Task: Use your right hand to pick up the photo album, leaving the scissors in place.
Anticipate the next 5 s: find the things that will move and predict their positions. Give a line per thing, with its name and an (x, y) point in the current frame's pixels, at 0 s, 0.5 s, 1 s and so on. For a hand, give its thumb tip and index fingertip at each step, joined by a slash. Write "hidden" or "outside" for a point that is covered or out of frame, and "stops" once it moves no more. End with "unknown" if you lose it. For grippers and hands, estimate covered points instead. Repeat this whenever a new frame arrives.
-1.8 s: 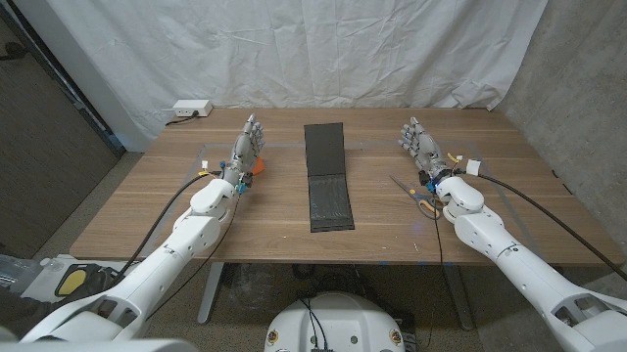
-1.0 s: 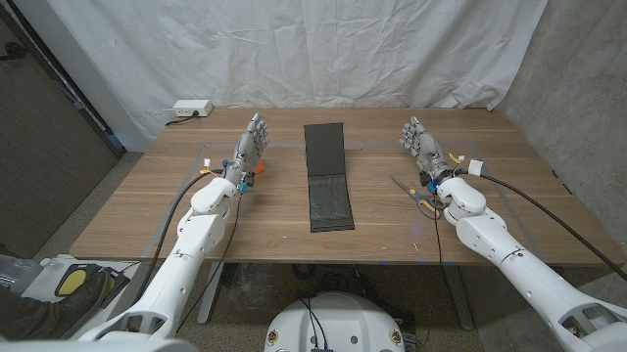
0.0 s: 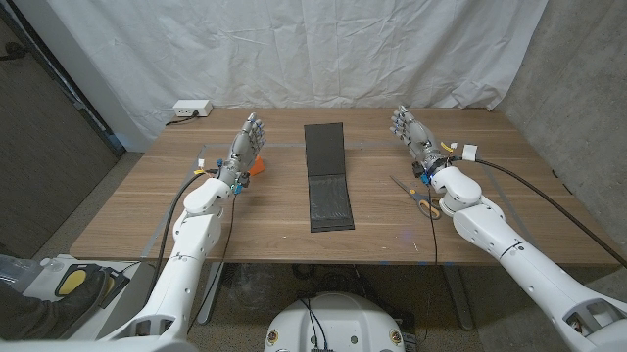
right robot hand: (402, 107)/(395, 112) (396, 103)/(390, 109) (391, 99)/(386, 105) (385, 95)/(381, 102) (379, 92)/(375, 101) (371, 90)/(369, 99) (364, 88)/(365, 97) (356, 87)/(360, 96) (346, 88)/(354, 96) (338, 91)/(347, 97) (332, 96)/(340, 99)

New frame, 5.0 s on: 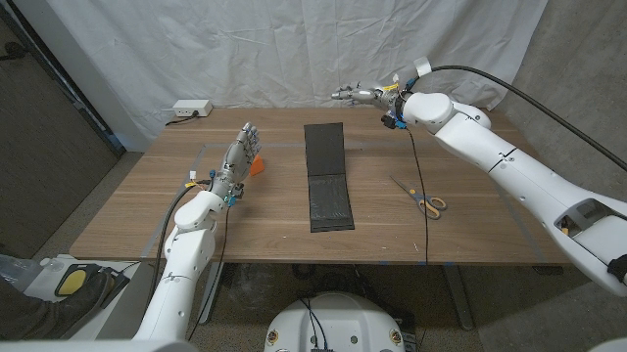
right robot hand: (332, 96)/(340, 99) (327, 102)/(335, 102) (324, 107)/(332, 104) (323, 111)/(330, 105) (322, 113)/(330, 108) (322, 116)/(329, 110) (321, 118)/(329, 113) (319, 120)/(328, 115) (319, 122)/(328, 118) (319, 125)/(329, 122) (320, 128)/(330, 125)

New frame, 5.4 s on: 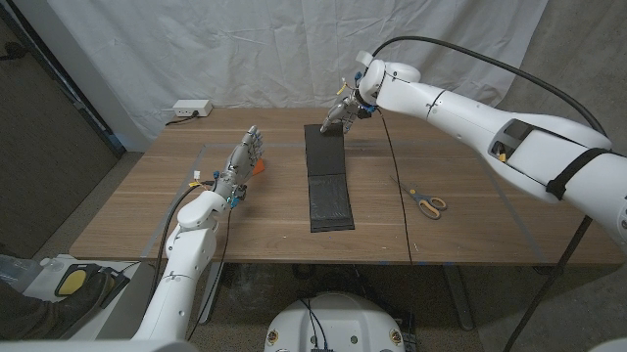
right robot hand: (321, 131)/(331, 127) (322, 133)/(332, 128) (323, 135)/(334, 130) (326, 133)/(335, 130) (327, 135)/(335, 132) (328, 135)/(336, 133) (329, 136)/(337, 133) (331, 135)/(338, 133) stops

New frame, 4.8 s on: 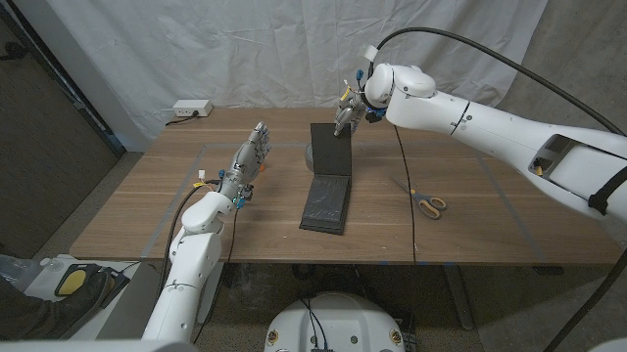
black photo album: (329, 178) (329, 177) (328, 174) (328, 172) (327, 168) (327, 164) (326, 159) (324, 153) (322, 147) (324, 139) (322, 128)
left robot hand: (262, 122)/(266, 128) (262, 123)/(266, 129) (262, 122)/(268, 128) (263, 122)/(269, 127) (265, 121)/(271, 126) (268, 122)/(273, 128) (269, 123)/(274, 129) (270, 124)/(275, 130) stops
right robot hand: (335, 134)/(340, 131) (336, 132)/(341, 129) (336, 129)/(341, 125) (336, 125)/(340, 122) (335, 121)/(340, 117) (335, 116)/(339, 111) (334, 111)/(338, 106) (332, 105)/(337, 99) (330, 99)/(335, 92) (332, 93)/(336, 85) (331, 82)/(336, 74)

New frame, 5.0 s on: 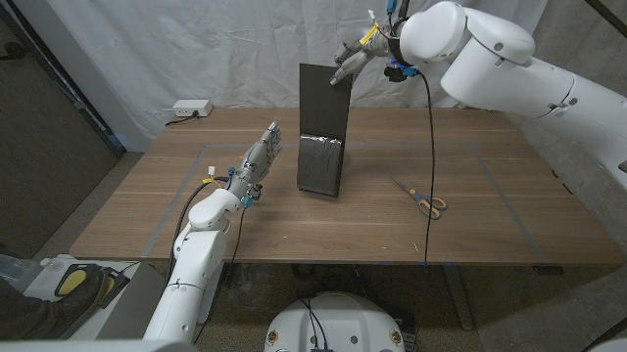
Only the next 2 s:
black photo album: (322, 128) (320, 115) (319, 103) (320, 94) (320, 90)
right robot hand: (331, 82)/(336, 74) (331, 69)/(337, 62) (334, 57)/(340, 49) (337, 47)/(343, 39) (339, 43)/(346, 34)

